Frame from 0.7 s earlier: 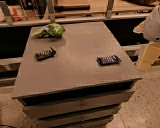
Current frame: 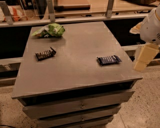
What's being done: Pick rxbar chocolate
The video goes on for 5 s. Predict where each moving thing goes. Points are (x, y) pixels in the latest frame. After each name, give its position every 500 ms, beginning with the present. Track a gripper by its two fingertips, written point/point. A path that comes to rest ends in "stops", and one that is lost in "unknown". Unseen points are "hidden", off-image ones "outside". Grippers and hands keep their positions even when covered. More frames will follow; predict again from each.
robot gripper: (136, 72)/(130, 31) (125, 72)/(120, 34) (113, 71)/(110, 36) (99, 69)/(97, 37) (91, 67)/(89, 37) (84, 65)/(82, 35) (78, 60)/(75, 32) (72, 56)/(68, 29) (64, 54)/(58, 29) (56, 54)/(49, 31) (54, 57)/(46, 34)

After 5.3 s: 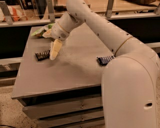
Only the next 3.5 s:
black chocolate RXBAR: (46, 54) (46, 54) (46, 54) (46, 54) (46, 54) (46, 54) (46, 54) (46, 46)
robot gripper: (52, 59)/(43, 35) (51, 61)/(42, 38) (52, 62)/(44, 40) (49, 61)/(44, 46) (48, 59)/(45, 48) (48, 58)/(46, 49) (48, 56)/(46, 50) (48, 49)/(46, 43)

